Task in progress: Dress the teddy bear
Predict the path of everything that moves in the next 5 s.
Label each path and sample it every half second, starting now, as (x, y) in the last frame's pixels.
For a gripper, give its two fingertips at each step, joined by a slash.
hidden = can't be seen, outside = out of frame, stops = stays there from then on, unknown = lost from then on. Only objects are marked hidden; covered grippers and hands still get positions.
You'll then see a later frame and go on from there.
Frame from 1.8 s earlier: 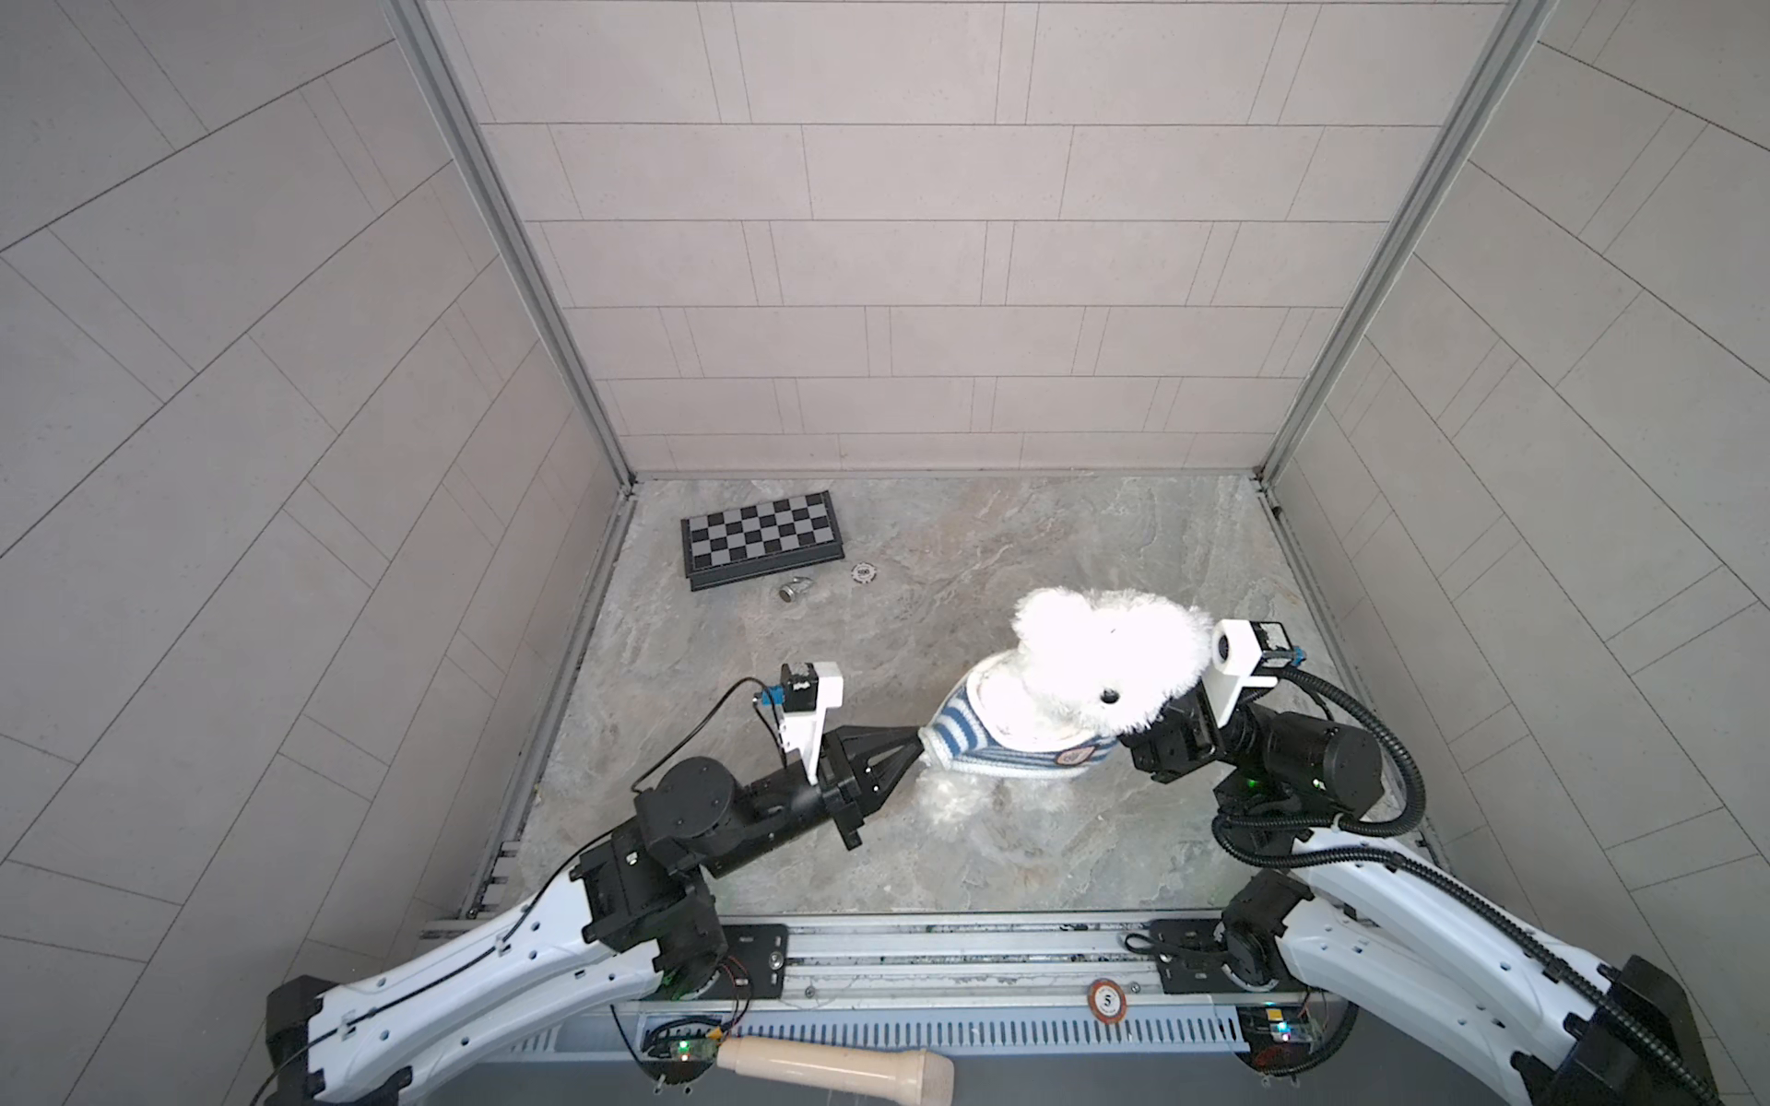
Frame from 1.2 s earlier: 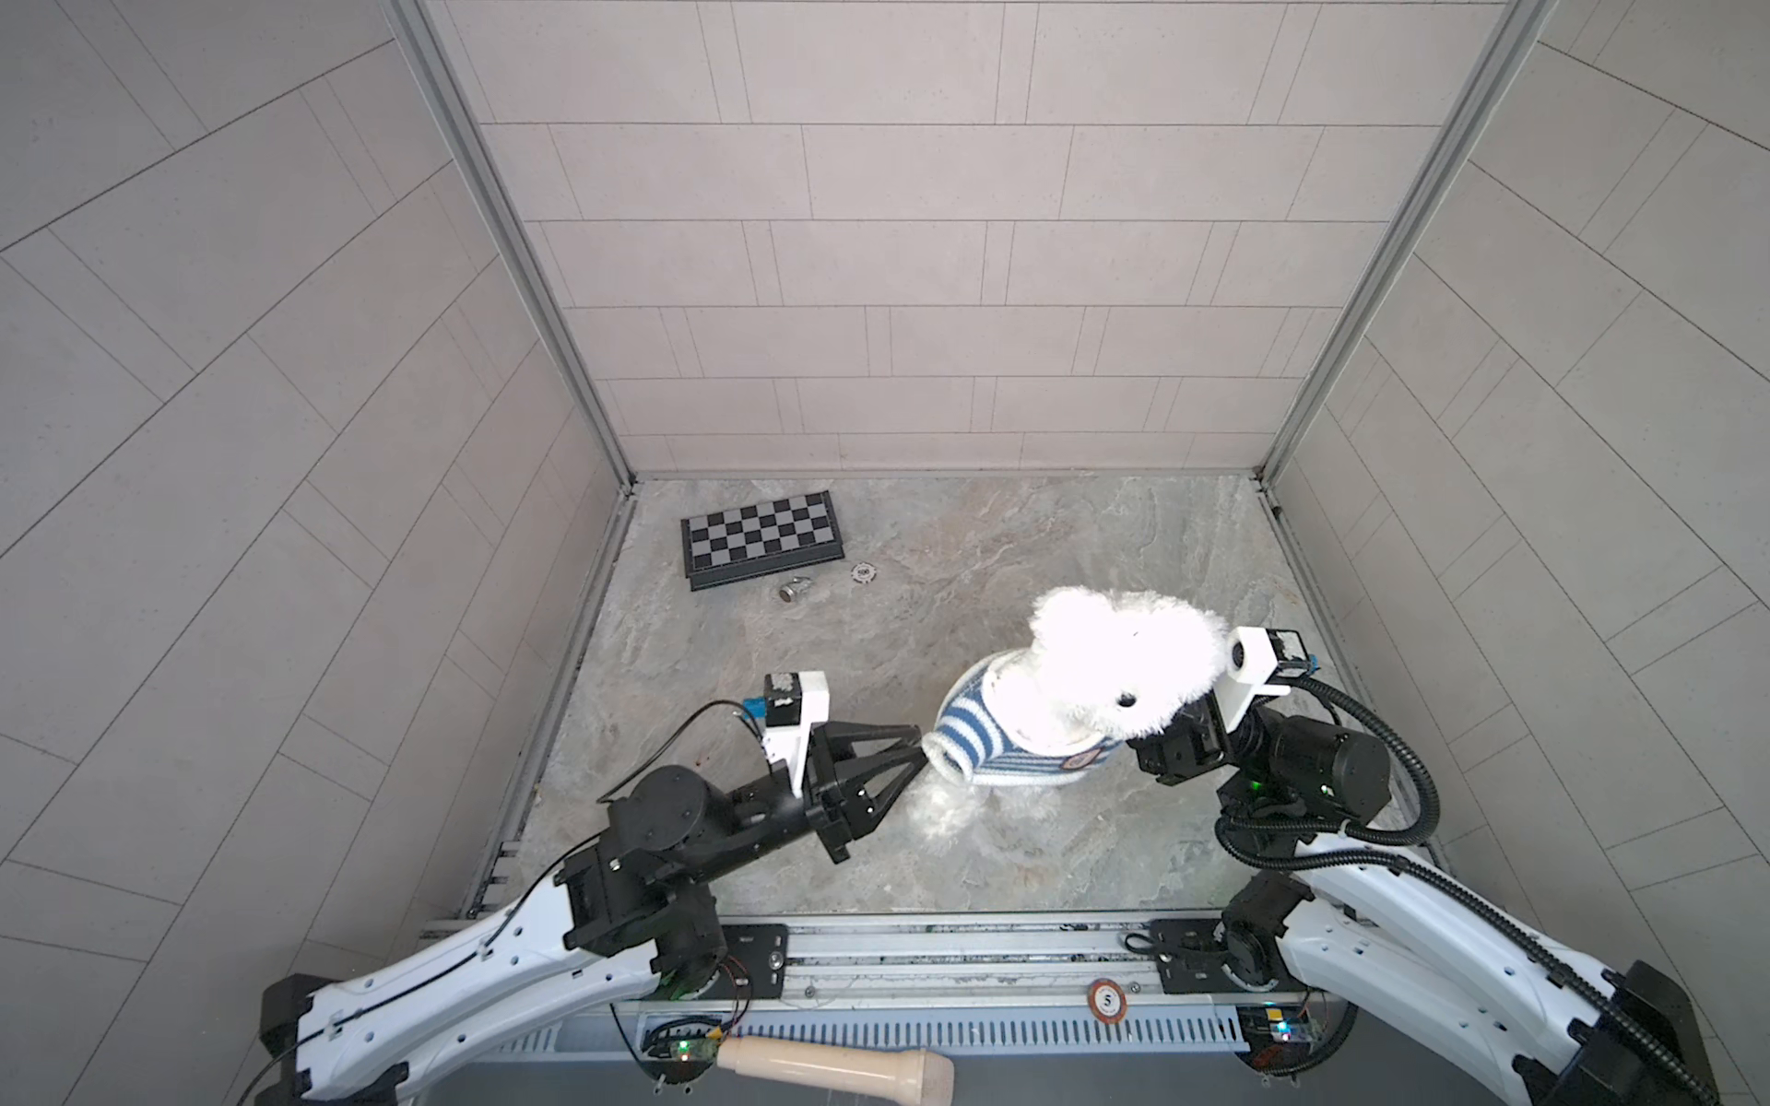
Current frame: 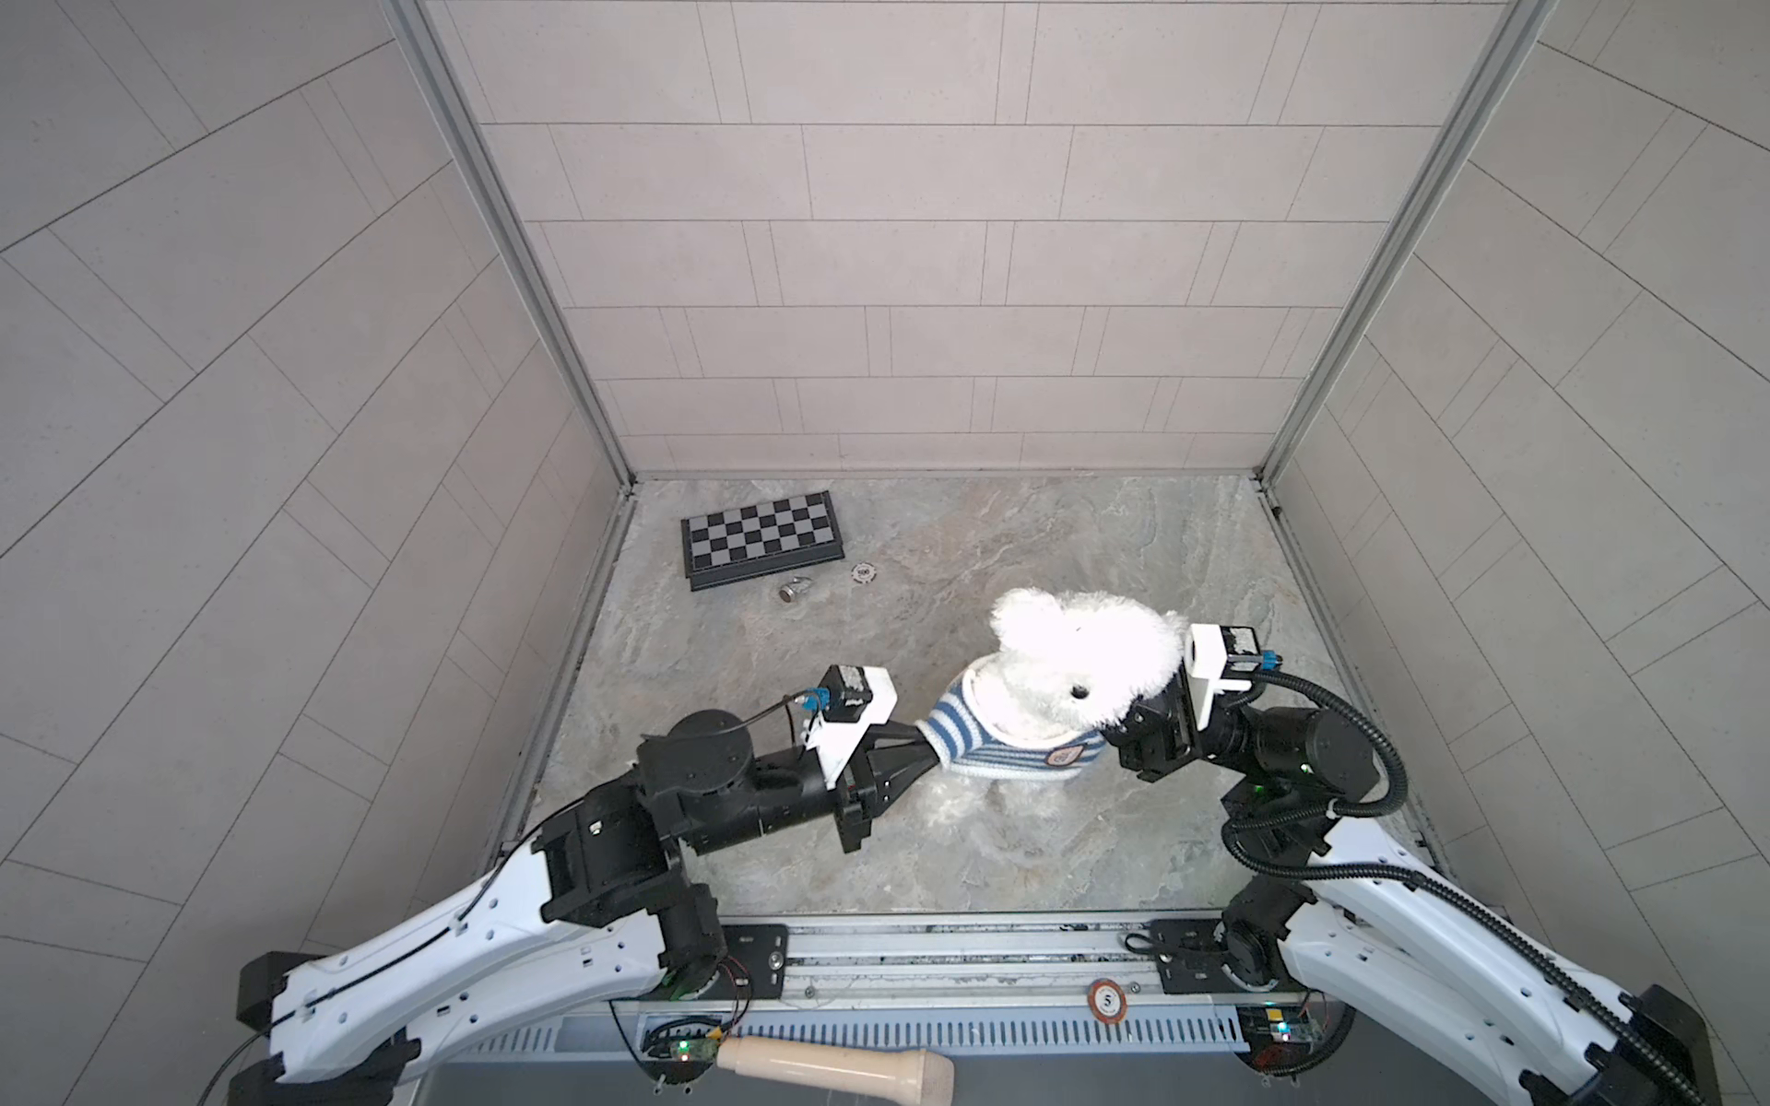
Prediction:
white teddy bear: (1051, 688) (1055, 682) (1059, 675) (1065, 666) (1058, 666) (1054, 664) (1055, 667) (1057, 668) (1051, 668) (1029, 673) (1004, 681)
left gripper: (932, 738)/(938, 752) (942, 729)/(949, 741) (951, 719)/(960, 730) (962, 708)/(971, 716) (962, 708)/(971, 718) (968, 697)/(976, 708) (954, 695)/(964, 706) (947, 693)/(958, 705) (949, 694)/(960, 707) (935, 700)/(946, 712) (927, 709)/(936, 720)
right gripper: (1112, 719)/(1103, 733) (1112, 716)/(1103, 730) (1112, 713)/(1103, 727) (1112, 708)/(1103, 722) (1103, 702)/(1094, 716) (1095, 700)/(1087, 711) (1098, 703)/(1090, 715) (1102, 704)/(1093, 718) (1098, 694)/(1089, 708) (1084, 672)/(1072, 688) (1062, 657)/(1040, 674)

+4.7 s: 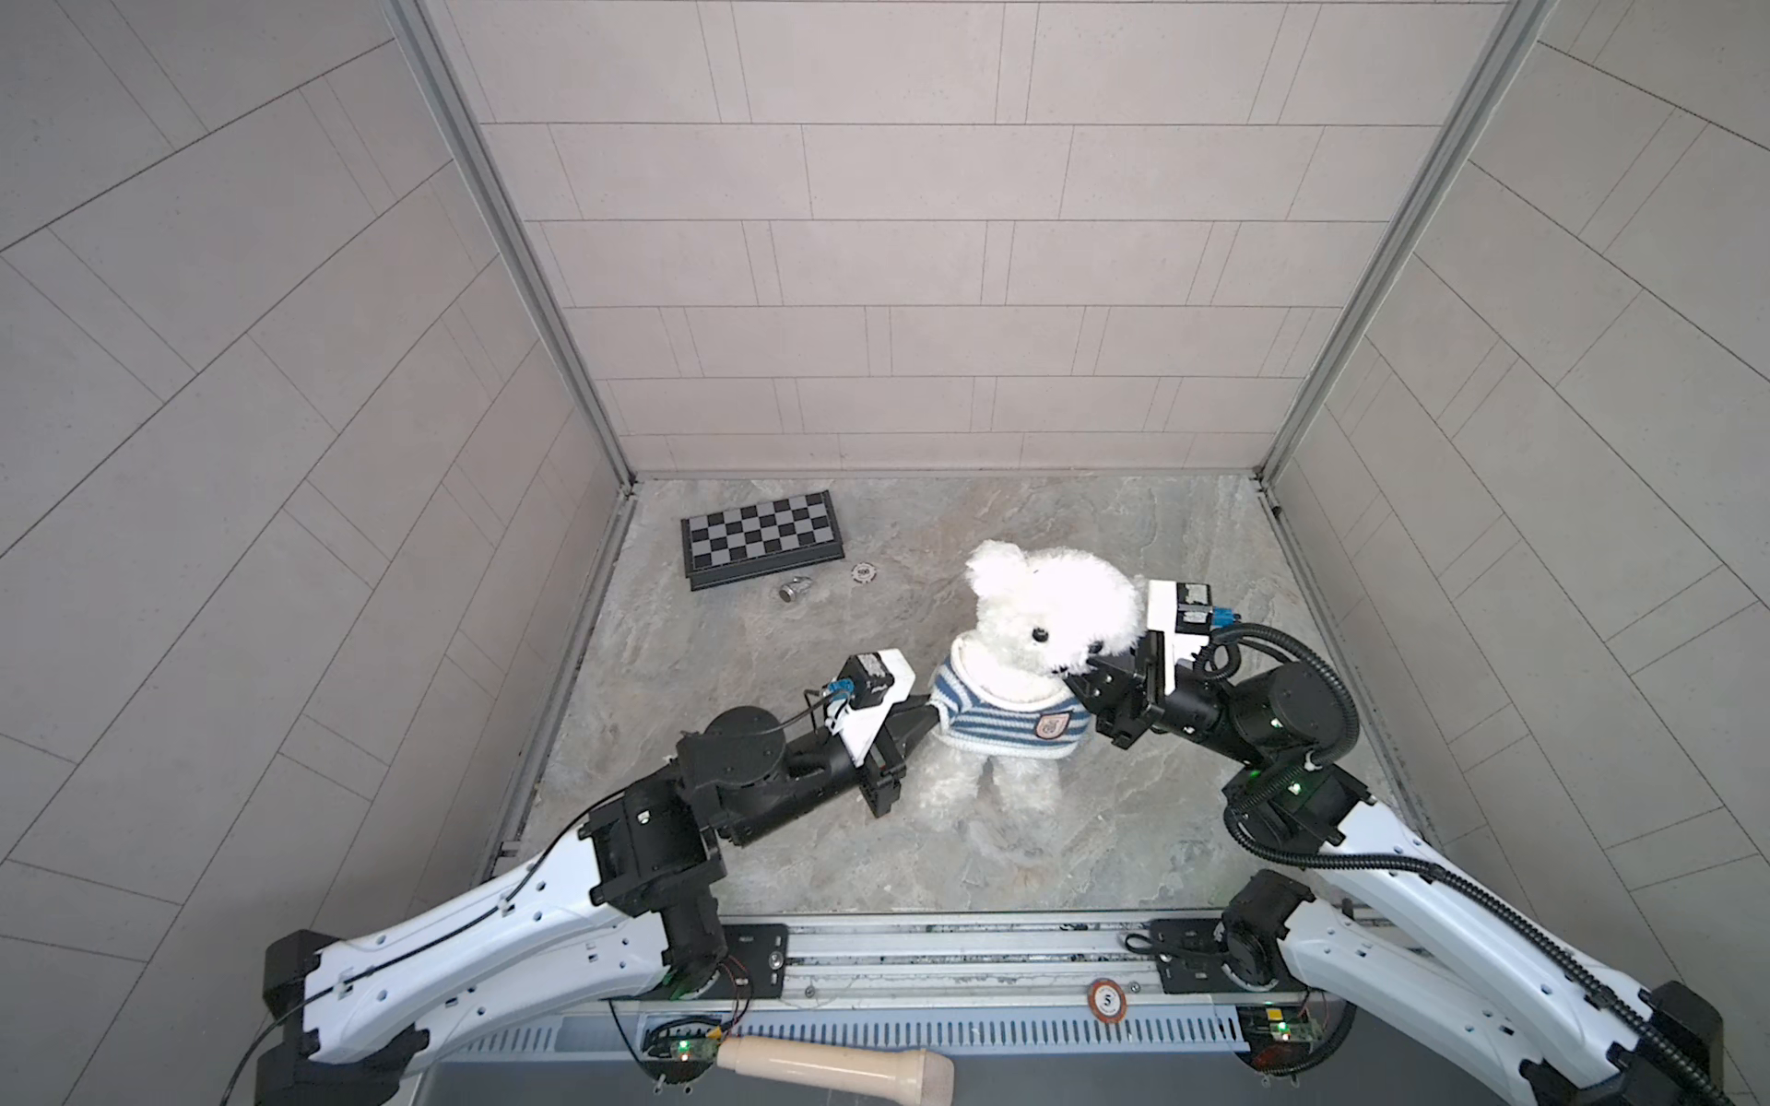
white teddy bear: (1021, 675) (993, 681) (971, 672) (960, 672) (973, 686) (985, 688) (982, 689) (970, 694) (960, 701) (966, 715) (988, 732)
blue and white striped sweater: (1007, 708) (983, 708) (964, 695) (960, 686) (970, 694) (985, 696) (982, 696) (972, 709) (969, 722) (979, 735) (991, 748)
left gripper: (929, 702)/(940, 713) (924, 707)/(932, 718) (915, 691)/(923, 702) (926, 691)/(935, 700) (957, 695)/(962, 706) (971, 700)/(974, 711) (973, 701)/(976, 712) (972, 711)/(976, 722) (976, 725)/(982, 735) (988, 740)/(993, 748) (998, 743)/(1001, 751)
right gripper: (1079, 664)/(1065, 680) (1056, 649)/(1030, 669) (1055, 626)/(1024, 661) (1059, 647)/(1029, 677) (1009, 682)/(994, 708) (993, 695)/(981, 711) (994, 698)/(981, 714) (1000, 704)/(990, 715) (1007, 710)/(999, 719) (1017, 717)/(1009, 737) (1030, 727)/(1022, 767)

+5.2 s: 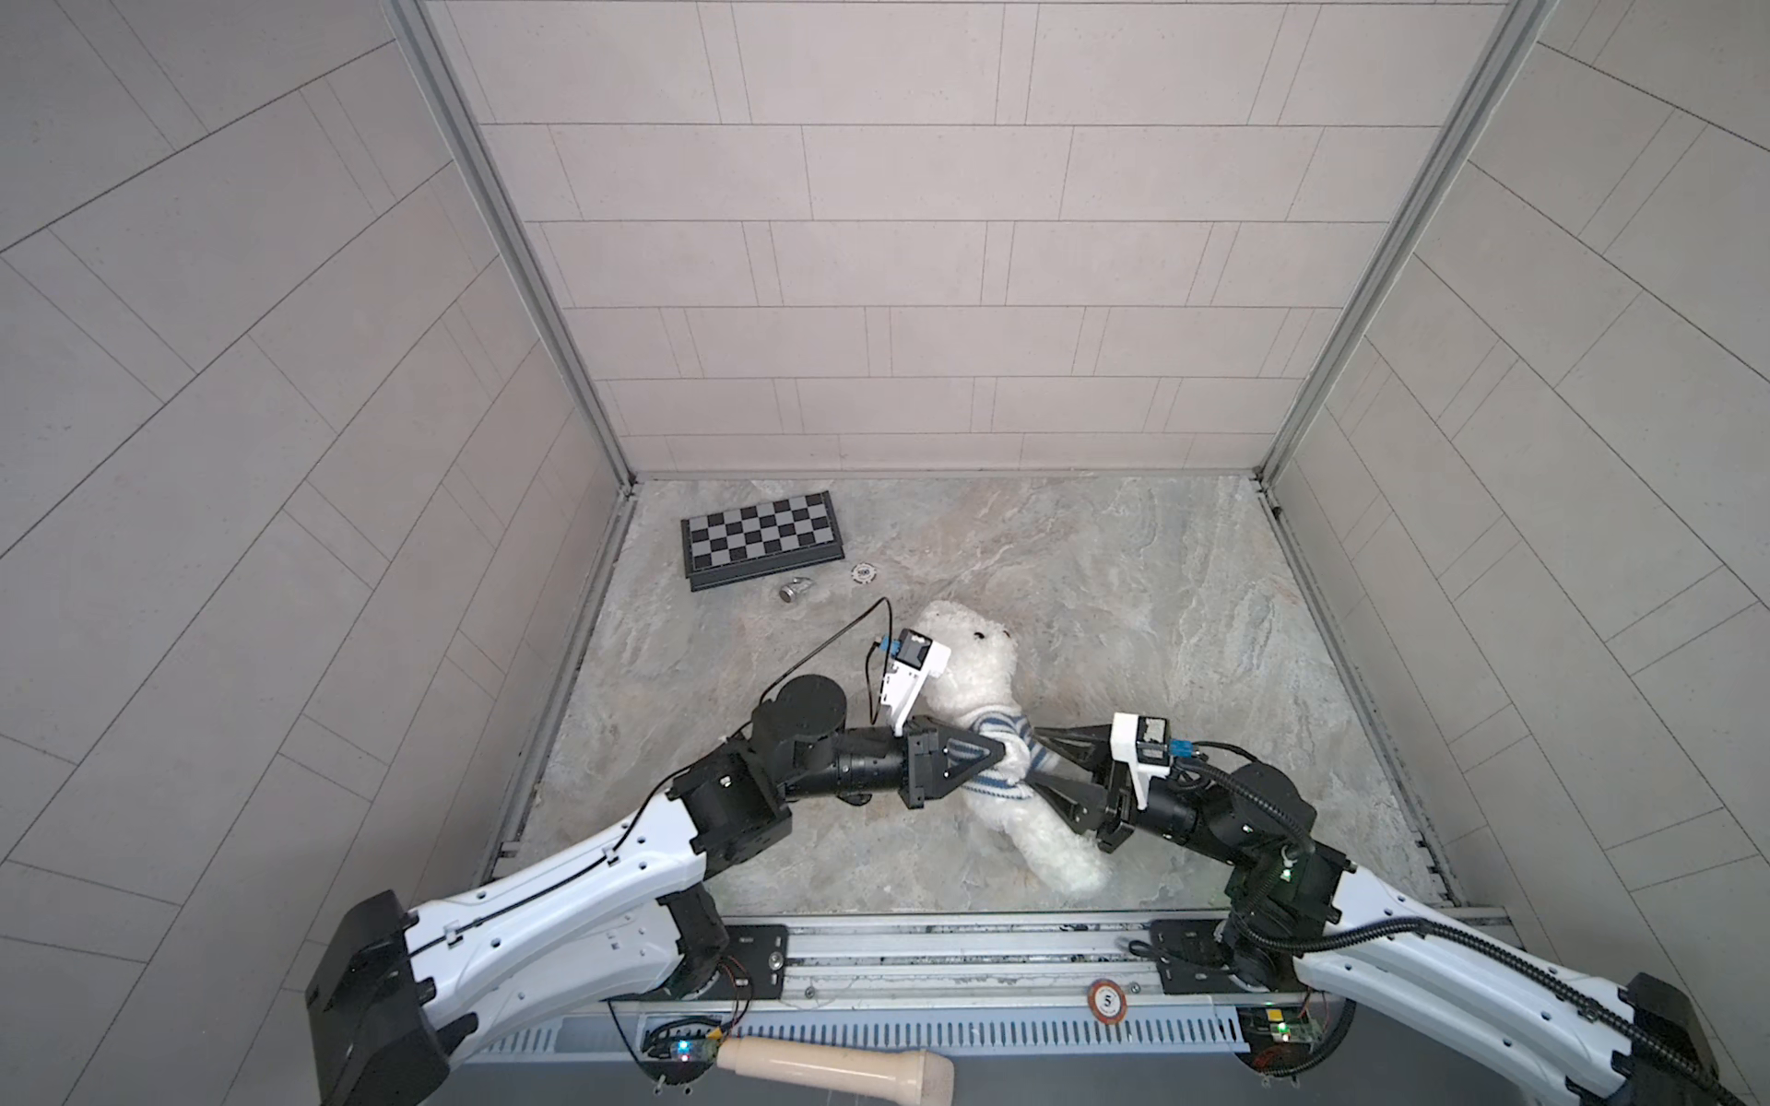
white teddy bear: (996, 738) (979, 708) (973, 686) (971, 696) (973, 727) (985, 747) (928, 713) stops
blue and white striped sweater: (996, 752) (982, 719) (1001, 708) (1004, 713) (982, 758) (990, 763) (959, 745) stops
left gripper: (1001, 744)/(1004, 752) (998, 724)/(1001, 733) (990, 730)/(993, 738) (990, 748)/(990, 756) (996, 752)/(996, 763) (996, 760)/(996, 769) (970, 740)/(970, 751) (964, 734)/(964, 745) stops
right gripper: (1034, 730)/(1026, 777) (1023, 722)/(996, 752) (1037, 727)/(1023, 741) (1040, 732)/(1029, 746) (1029, 719)/(1018, 730) (1040, 738)/(1034, 788) (1035, 743)/(1021, 780) (1015, 739)/(1002, 772) (994, 735)/(983, 764) (981, 732)/(971, 758) (974, 731)/(967, 755)

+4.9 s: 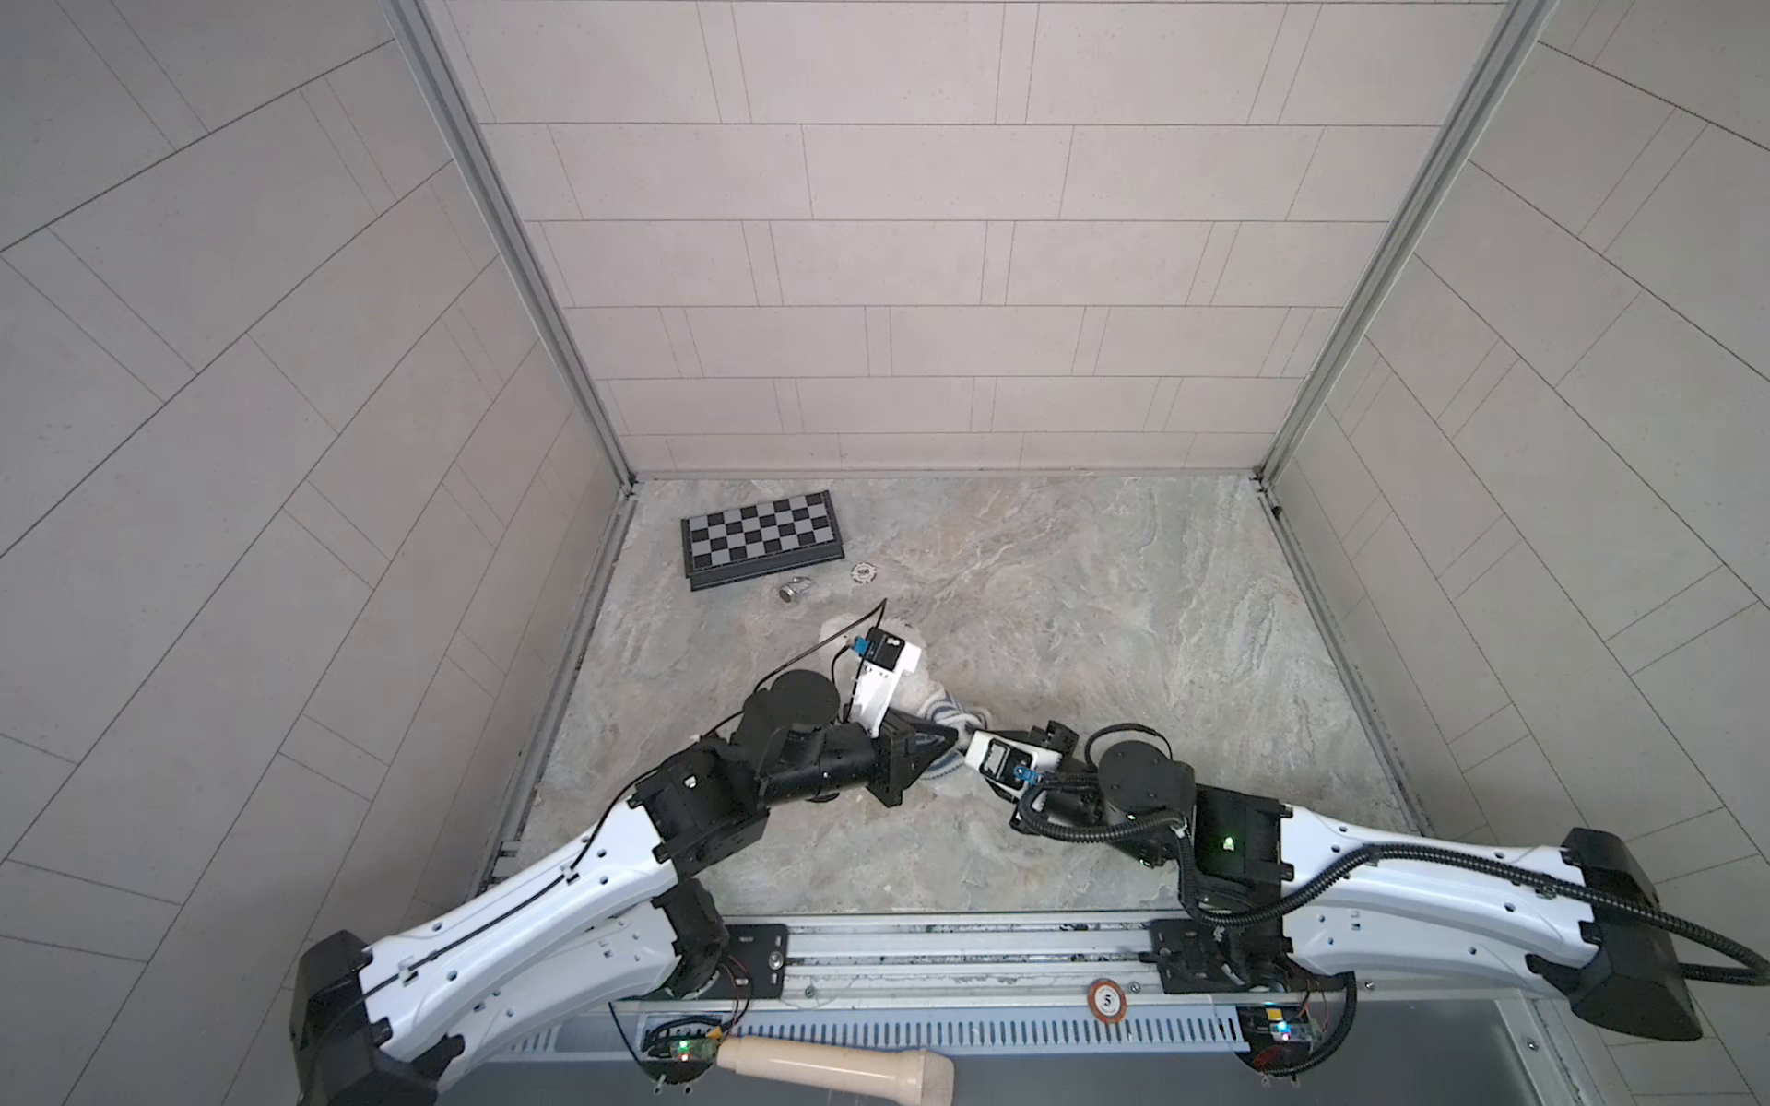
white teddy bear: (921, 711) (921, 701) (927, 704) (939, 716) (951, 729) (965, 738) (973, 744) (978, 714) (986, 742) (975, 763) (966, 766)
left gripper: (957, 730)/(957, 738) (955, 736)/(955, 744) (944, 739)/(945, 748) (924, 740)/(928, 750) (906, 741)/(912, 751) (899, 738)/(904, 747) (893, 741)/(926, 766) (927, 718)/(952, 739) (926, 730)/(935, 741) (890, 731)/(915, 742) (903, 720)/(913, 728)
right gripper: (976, 730)/(968, 755) (967, 736)/(960, 755) (963, 733)/(956, 749) (964, 722)/(955, 737) (966, 714)/(955, 728) (976, 722)/(965, 730) (982, 691)/(971, 702) (983, 691)/(975, 702) (988, 710)/(979, 719) (961, 724)/(946, 737) (991, 717)/(972, 730)

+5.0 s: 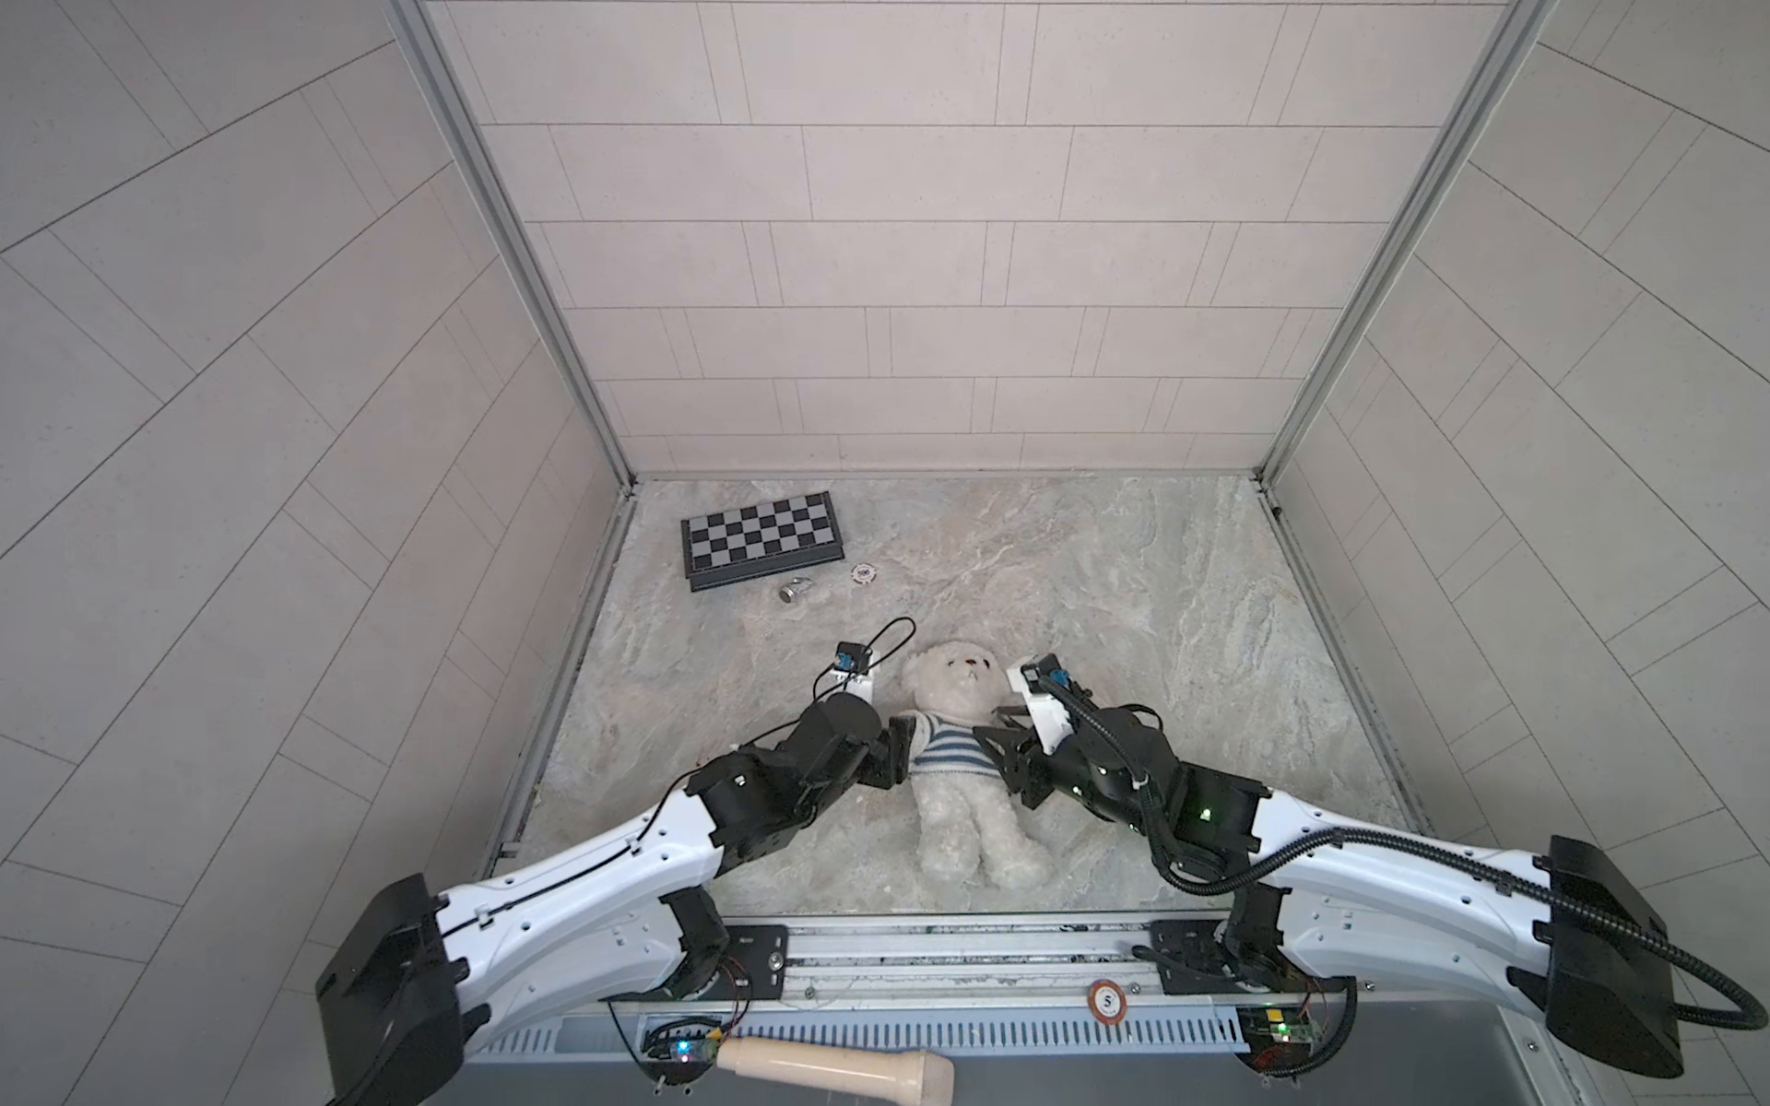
white teddy bear: (965, 766) (965, 764) (964, 763) (958, 762) (951, 761) (953, 762) (942, 760) (929, 752) stops
left gripper: (904, 719)/(913, 727) (913, 728)/(920, 738) (914, 733)/(920, 745) (902, 734)/(908, 747) (890, 735)/(895, 747) (910, 721)/(920, 730) (914, 727)/(923, 740) (907, 733)/(914, 749) (901, 730)/(906, 744) (904, 741)/(911, 755) (917, 770)/(926, 782)
right gripper: (993, 716)/(973, 730) (969, 716)/(954, 728) (950, 716)/(939, 727) (960, 712)/(945, 727) (983, 705)/(961, 727) (1034, 717)/(1014, 731) (1037, 737)/(1013, 753) (1012, 740)/(986, 762) (974, 736)/(952, 758) (966, 750)/(948, 766) (994, 751)/(973, 767)

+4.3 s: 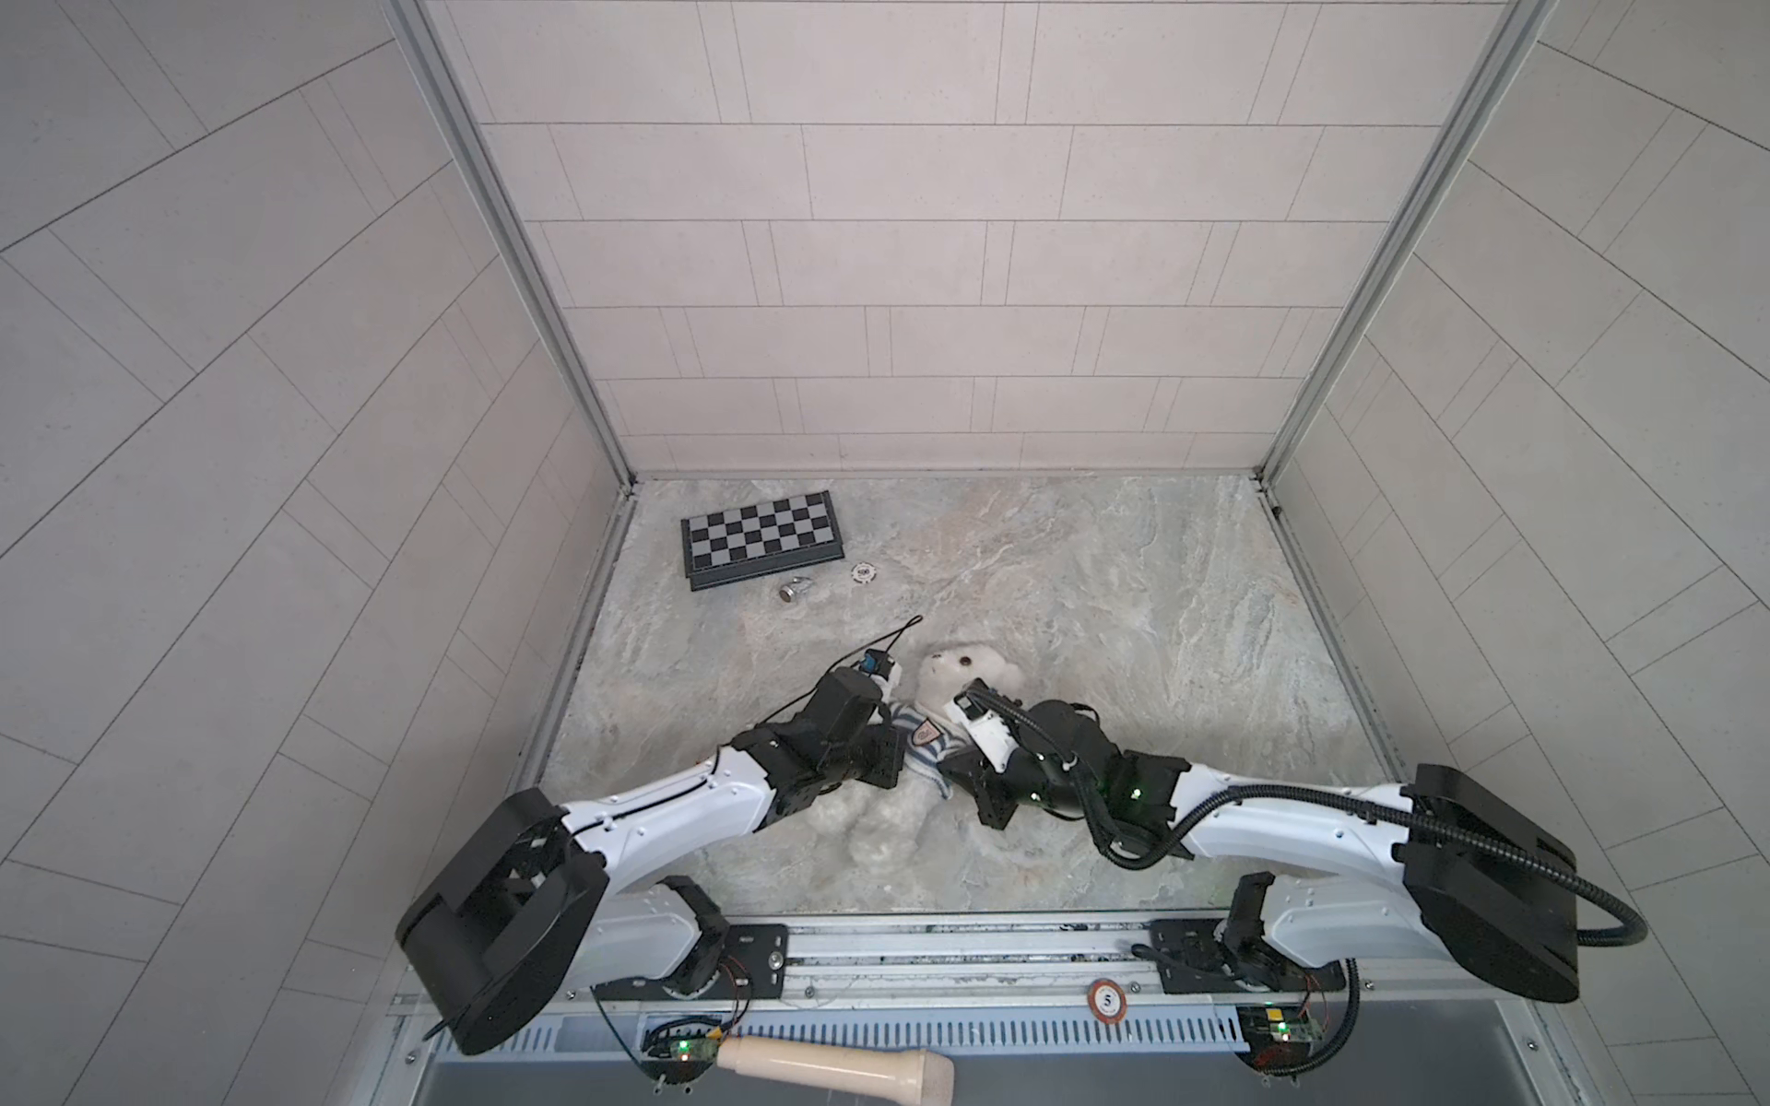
left gripper: (899, 730)/(904, 744) (912, 759)/(920, 771) (924, 787)/(936, 799) (930, 804)/(943, 815) (906, 773)/(915, 786) (896, 755)/(904, 769) (897, 750)/(905, 763) (900, 751)/(908, 765) (906, 764)/(916, 778) (916, 794)/(931, 808) (924, 794)/(938, 805)
right gripper: (954, 749)/(938, 766) (983, 750)/(963, 767) (1011, 751)/(989, 768) (1032, 751)/(1008, 768) (1022, 748)/(1001, 762) (1016, 755)/(997, 770) (1010, 766)/(991, 782) (999, 764)/(980, 779) (1000, 760)/(981, 774) (1018, 754)/(999, 768) (1032, 752)/(1012, 766)

